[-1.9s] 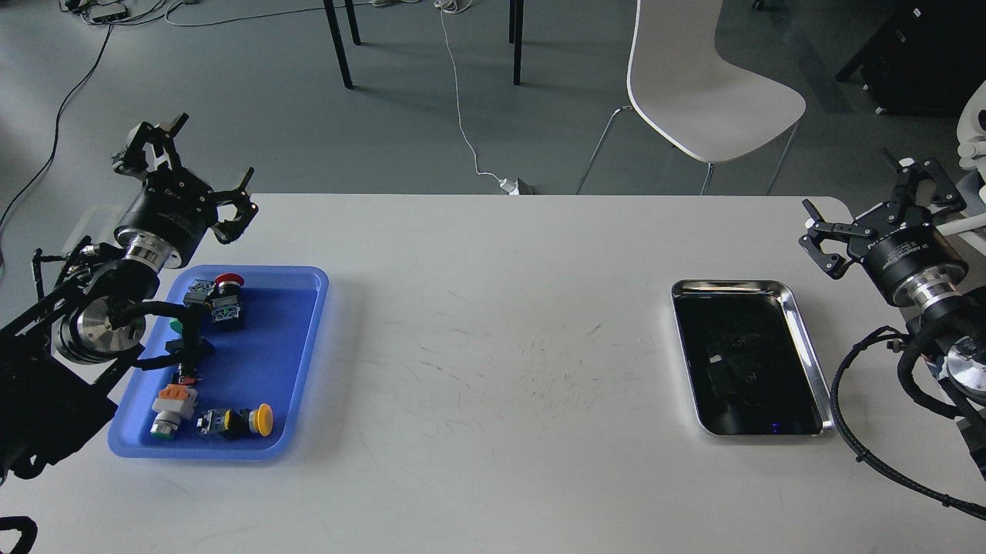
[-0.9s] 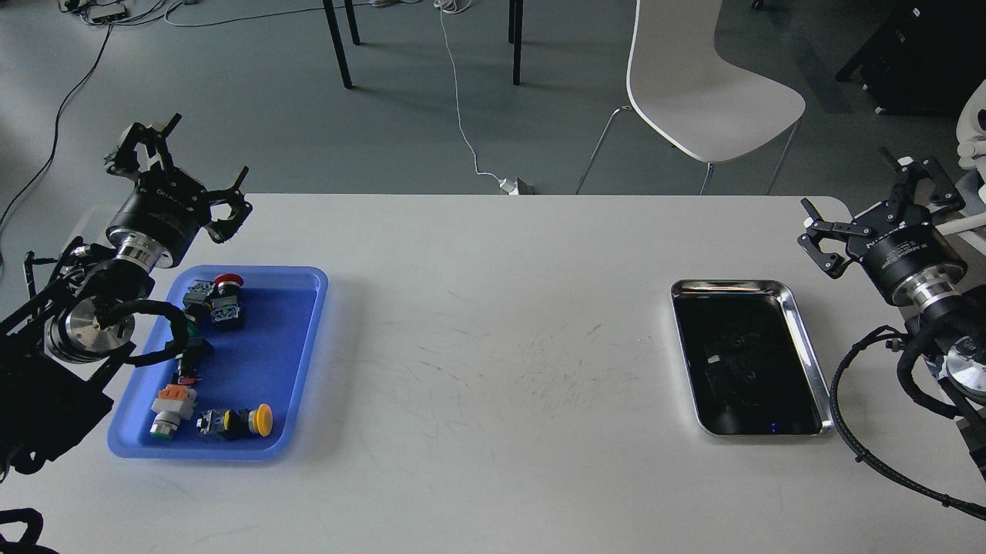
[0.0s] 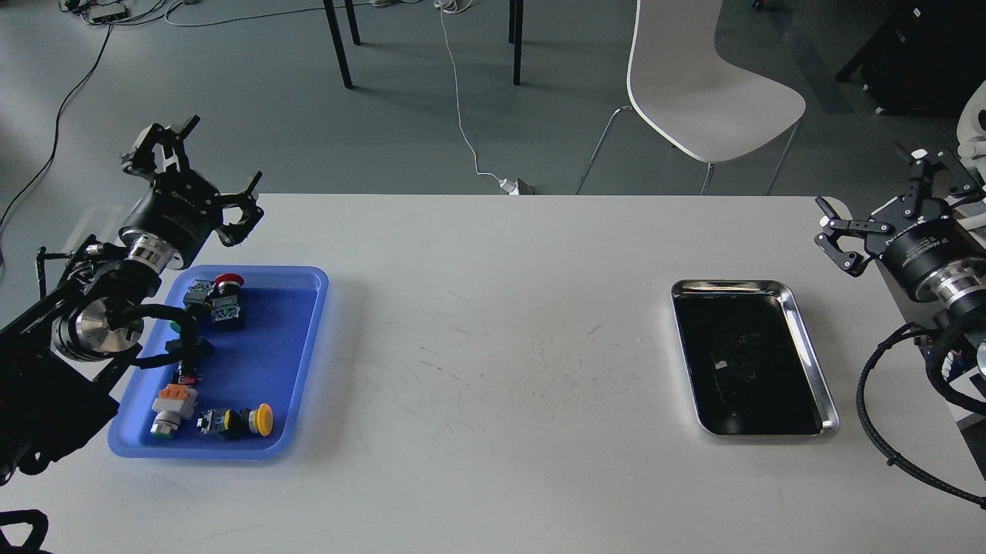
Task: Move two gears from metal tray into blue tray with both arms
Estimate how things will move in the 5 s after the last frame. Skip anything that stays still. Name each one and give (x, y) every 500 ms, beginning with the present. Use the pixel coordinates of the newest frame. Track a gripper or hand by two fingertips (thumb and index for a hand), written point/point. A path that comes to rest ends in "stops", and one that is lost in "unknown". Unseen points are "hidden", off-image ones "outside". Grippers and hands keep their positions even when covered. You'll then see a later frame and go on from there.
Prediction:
robot's left gripper: (195, 125)/(253, 173) (195, 122)/(254, 171) (195, 119)/(254, 167) (183, 116)/(243, 165) (178, 116)/(239, 165) stops
robot's right gripper: (898, 140)/(827, 192) (887, 141)/(867, 213) (781, 223)/(833, 253) (729, 305)/(787, 312) (723, 327)/(778, 331) (703, 333)/(753, 336) (710, 339)/(745, 340) (715, 337)/(750, 337) (720, 346)/(750, 345) (717, 342)/(741, 341) (728, 342)/(729, 342)

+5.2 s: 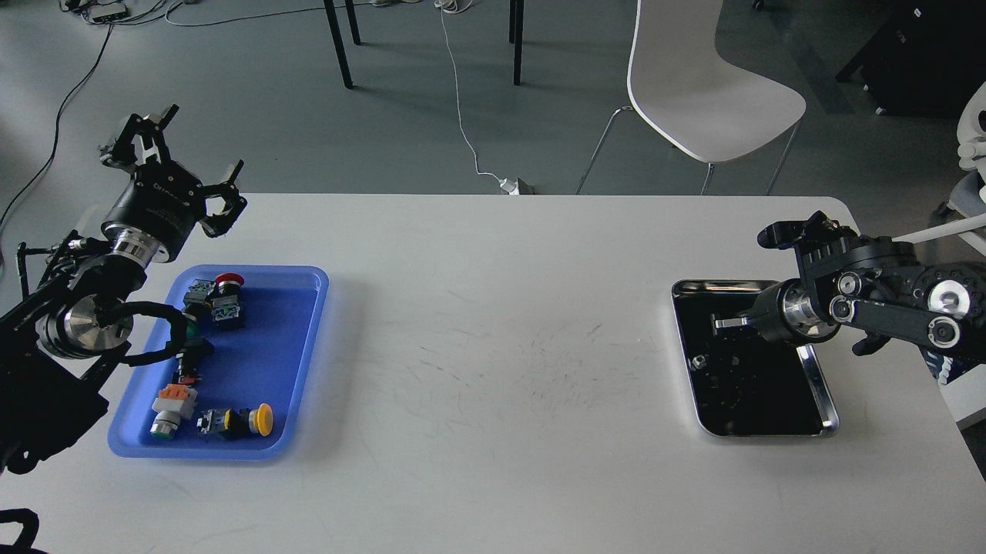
small black gear: (719, 328) (644, 285) (477, 314) (465, 296) (432, 336) (438, 369) (444, 384) (447, 394) stops
robot's left gripper: (171, 113)/(234, 161) (171, 113)/(233, 161) (173, 110)/(235, 158) (175, 110)/(237, 159) (182, 113)/(243, 161) (189, 114)/(250, 161) (189, 113)/(250, 161) (181, 113)/(243, 161) (148, 108)/(210, 159) (259, 103)/(292, 166) (409, 281)/(377, 288)
robot's right gripper: (724, 325)/(725, 325) (636, 285)/(637, 285) (480, 311)/(481, 311) (464, 296)/(465, 296) (432, 337)/(433, 337) (435, 370)/(442, 374) (432, 373)/(461, 387) (417, 340)/(462, 360) (473, 199)/(508, 238) (717, 110)/(712, 170) (828, 108)/(783, 167)

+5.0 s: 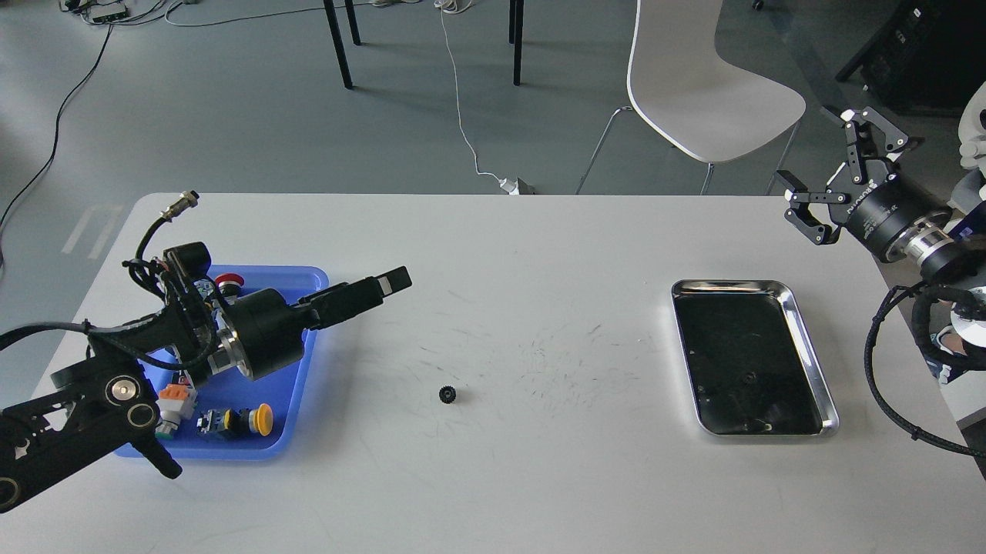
robot's left gripper: (412, 285)/(379, 290) (472, 386)/(436, 338) (484, 399)/(446, 359) (474, 402)/(435, 368) (470, 400)/(438, 374) (468, 389)/(434, 362) (463, 363)/(425, 333) (464, 382)/(425, 355) (429, 377)/(392, 343) (436, 421)/(405, 377) (478, 432)/(446, 389)
robot's right gripper: (830, 108)/(784, 167) (829, 128)/(781, 184) (824, 143)/(777, 198) stops

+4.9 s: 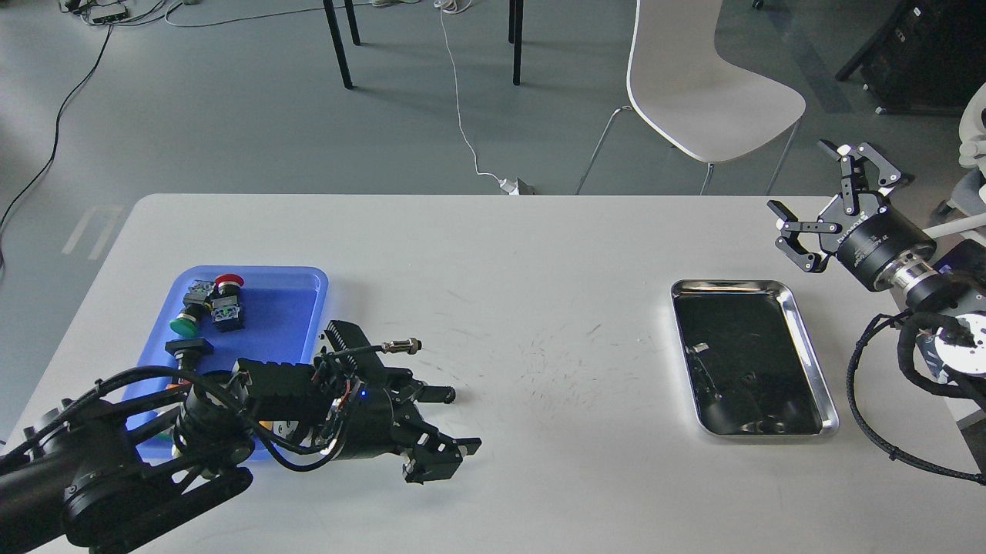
small black gear: (447, 394) (447, 394) (447, 394) (447, 394) (447, 394) (448, 391) (422, 364) (342, 309) (259, 309) (269, 338) (268, 341)
robot's left gripper: (478, 440)/(447, 395) (466, 407)/(433, 369) (468, 417)/(439, 383) (457, 407)/(440, 388) (458, 408)/(441, 389) (452, 402)/(448, 398) (427, 369)/(424, 366) (342, 309)/(339, 305) (263, 312)/(259, 309) (284, 349)/(252, 322) (299, 255)/(251, 222)

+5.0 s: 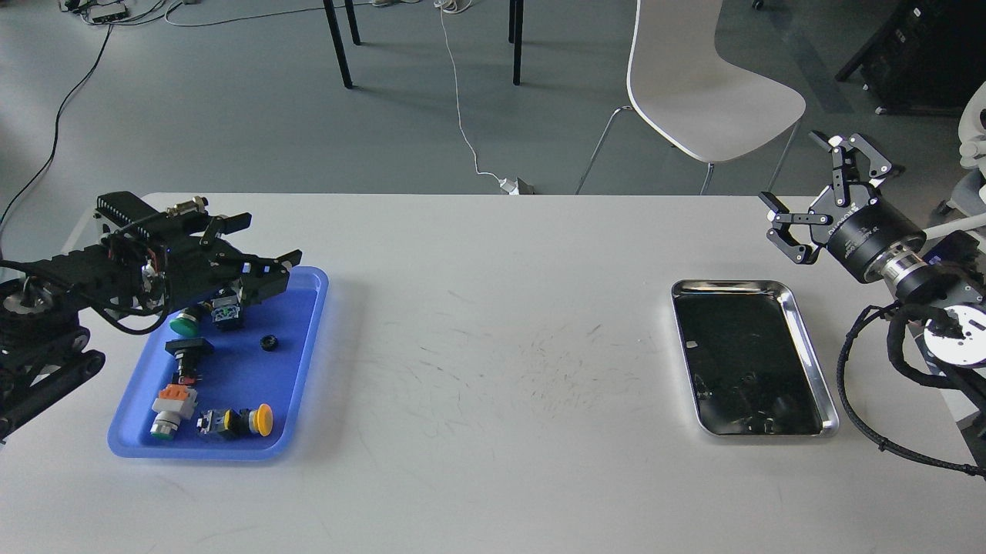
small black gear: (749, 377) (749, 377) (749, 377) (749, 377) hidden hidden hidden (737, 376) (606, 348) (473, 320) (437, 338)
robot's left gripper: (304, 229)/(255, 203) (284, 80)/(279, 133) (252, 62)/(269, 124) (253, 62)/(271, 124) (249, 57)/(268, 119) (246, 53)/(266, 116) (243, 53)/(263, 116) (242, 53)/(262, 115) (244, 54)/(264, 116) (242, 51)/(262, 114) (237, 45)/(259, 108)
robot's right gripper: (811, 132)/(765, 188) (822, 111)/(775, 172) (757, 259)/(788, 296) (765, 360)/(816, 373) (733, 362)/(780, 368) (722, 377)/(769, 372) (727, 378)/(746, 376) (738, 377)/(739, 376) (646, 296)/(647, 296) (461, 317)/(462, 317) (462, 327)/(463, 328)

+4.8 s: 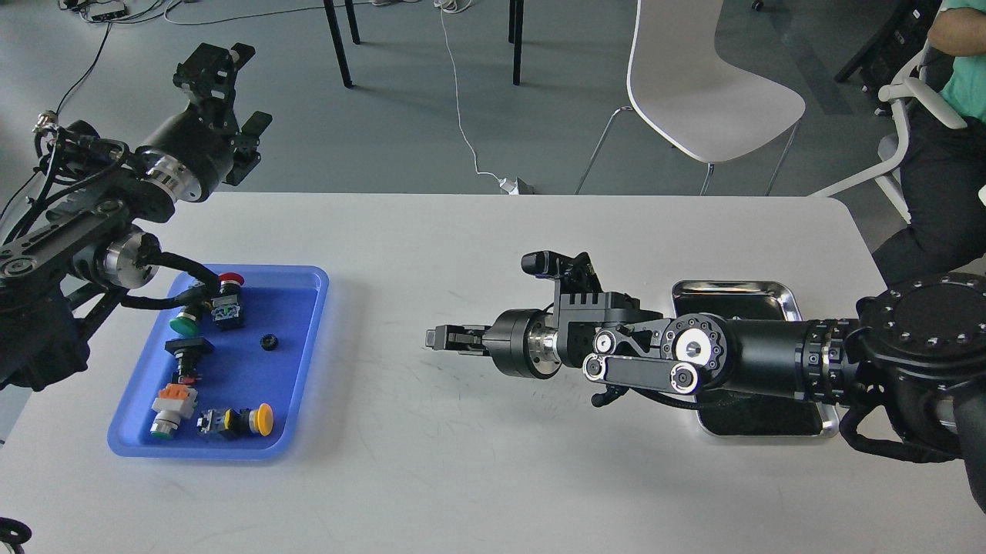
small black gear: (434, 339) (442, 337) (439, 354) (441, 362) (442, 370) (442, 371) (442, 371) (442, 371) (442, 371) (442, 371) (410, 341)
human hand: outside outside outside outside outside outside (972, 142)/(963, 155) (936, 134)/(924, 148) (921, 130)/(906, 145) (921, 129)/(906, 145) (972, 110)/(961, 125)
robot's left gripper: (241, 51)/(261, 113) (237, 44)/(260, 107) (239, 44)/(262, 107) (240, 45)/(262, 108) (239, 58)/(259, 120) (328, 130)/(317, 178) (455, 313)/(415, 287) (482, 374)/(452, 328) (457, 387)/(433, 354) (452, 378)/(444, 368) (413, 343)/(409, 338)
robot's right gripper: (437, 340)/(438, 340) (463, 317)/(465, 318) (433, 357)/(447, 364) (426, 332)/(464, 360) (436, 183)/(459, 231) (750, 108)/(725, 168) (816, 145)/(768, 198) (817, 154)/(768, 206) stops

